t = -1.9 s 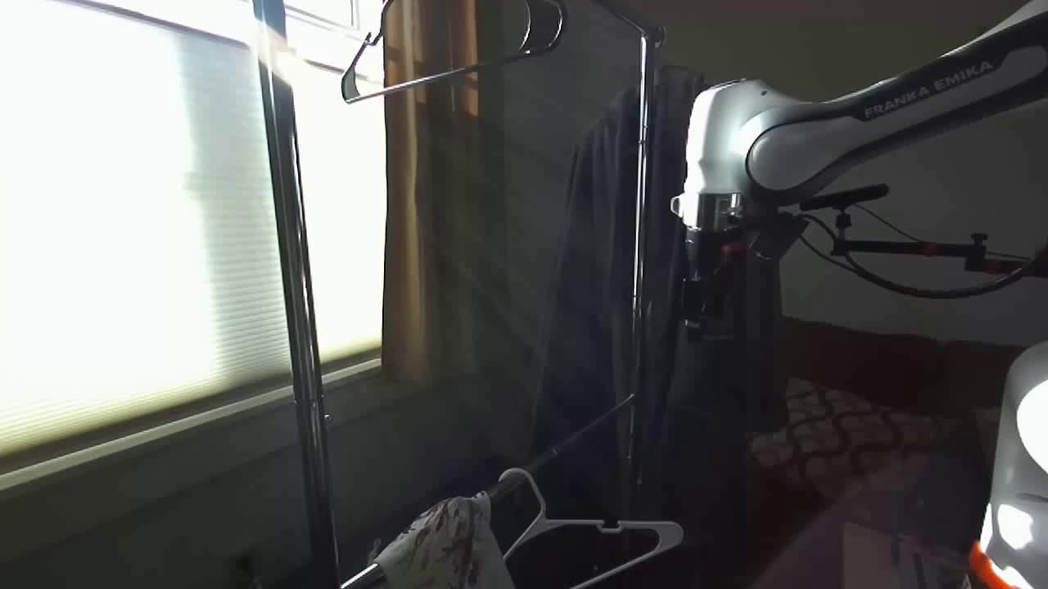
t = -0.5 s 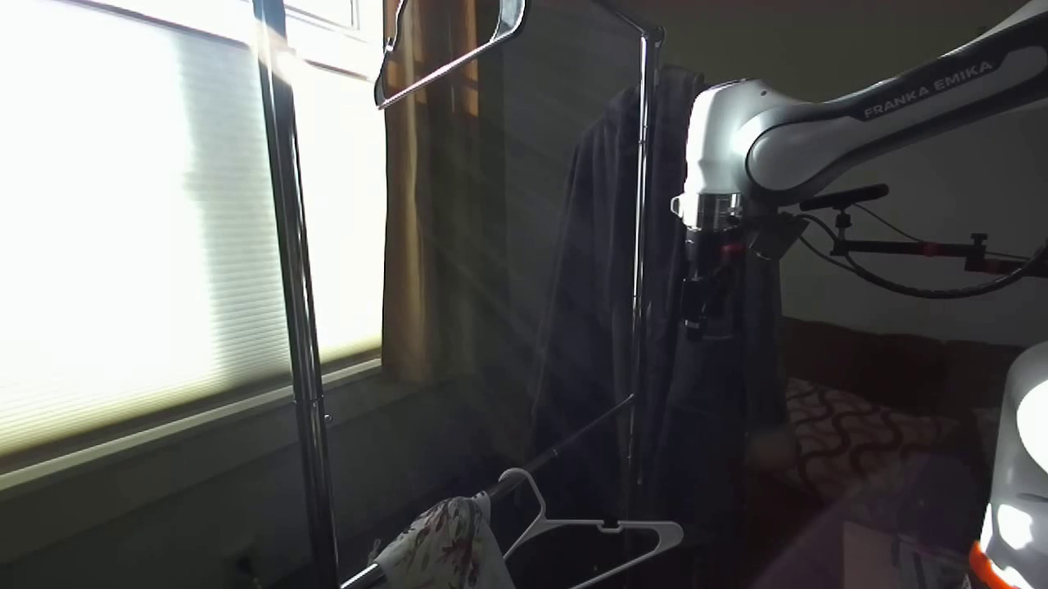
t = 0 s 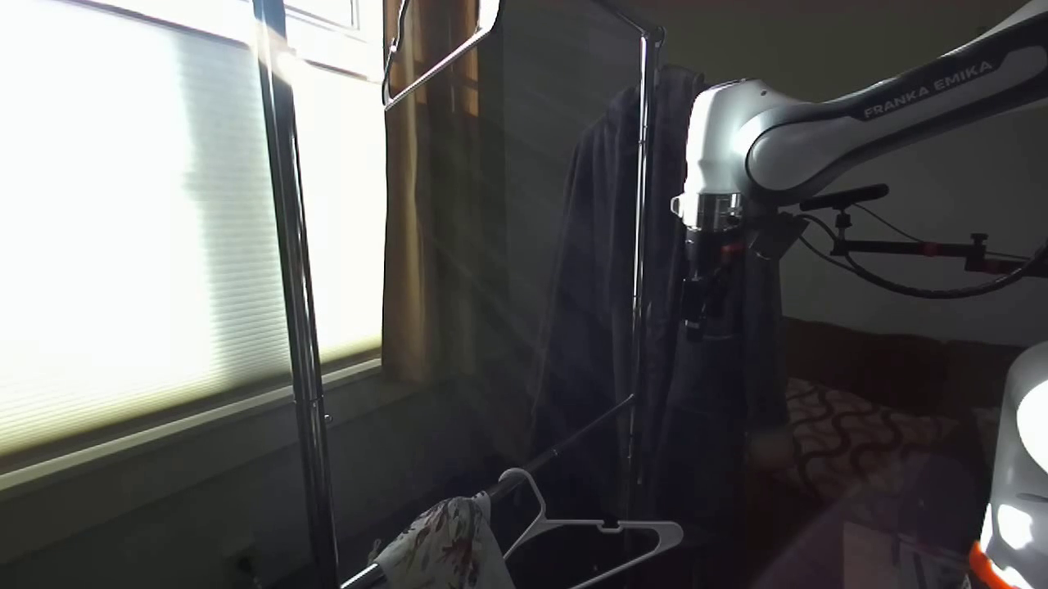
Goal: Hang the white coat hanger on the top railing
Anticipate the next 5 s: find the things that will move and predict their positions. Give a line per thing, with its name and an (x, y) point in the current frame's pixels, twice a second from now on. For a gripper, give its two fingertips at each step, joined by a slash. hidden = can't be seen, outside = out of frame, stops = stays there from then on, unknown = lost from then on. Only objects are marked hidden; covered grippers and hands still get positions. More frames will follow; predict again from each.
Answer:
white coat hanger: (560, 558) (560, 558) (560, 558) (560, 558) (560, 558) (560, 558) (559, 557) (558, 557) (557, 556) (568, 536) (579, 515)
black coat hanger: (440, 33) (436, 33) (432, 33) (427, 33) stops
gripper: (714, 318)/(695, 340) (714, 318)/(695, 340) (712, 334)/(696, 358) (683, 410)/(683, 438) (678, 479)/(680, 507) (668, 487)/(670, 516) (638, 500)/(645, 532) (639, 533)/(645, 547) (634, 539)/(635, 541) (629, 532)/(630, 535) (671, 523)/(672, 526)

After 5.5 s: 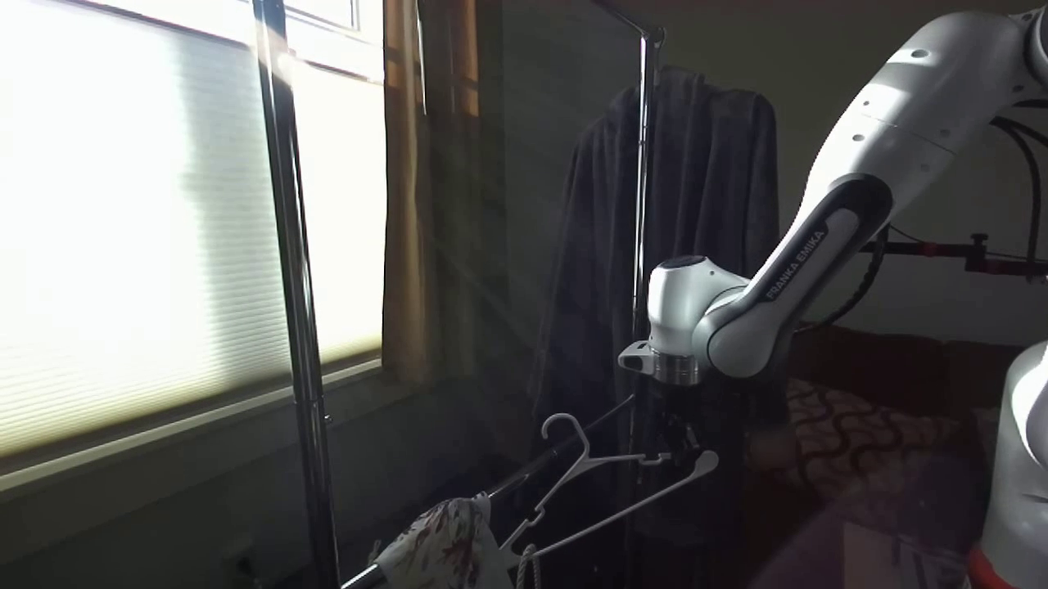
white coat hanger: (589, 496) (594, 446) (598, 395) (603, 348) (603, 330) (607, 258) (625, 166) (618, 121) (611, 59) (572, 60) (565, 65)
white braided rope: (527, 586) (522, 551) (517, 517) (515, 483) (542, 452) (543, 378) (544, 296) (538, 256) (527, 200) (501, 200) (492, 212)
gripper: (673, 470)/(675, 472) (667, 423)/(669, 425) (693, 383)/(696, 384) (689, 368)/(690, 369) (683, 366)/(683, 367) (687, 281)/(687, 282) (704, 193)/(704, 193) (696, 155)/(695, 155) (686, 88)/(685, 88) (645, 80)/(644, 79) (636, 61)/(631, 57)

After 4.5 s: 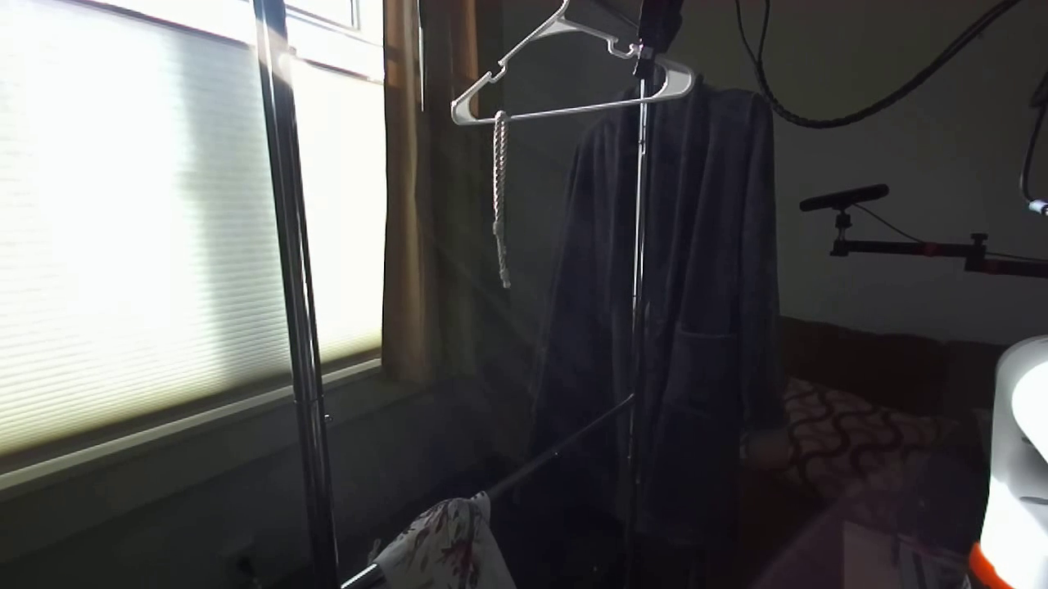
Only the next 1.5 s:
white braided rope: (499, 200) (494, 214) (506, 228) (478, 221)
gripper: (643, 78)/(642, 77) (636, 60)/(631, 56) (652, 19)/(639, 4) outside

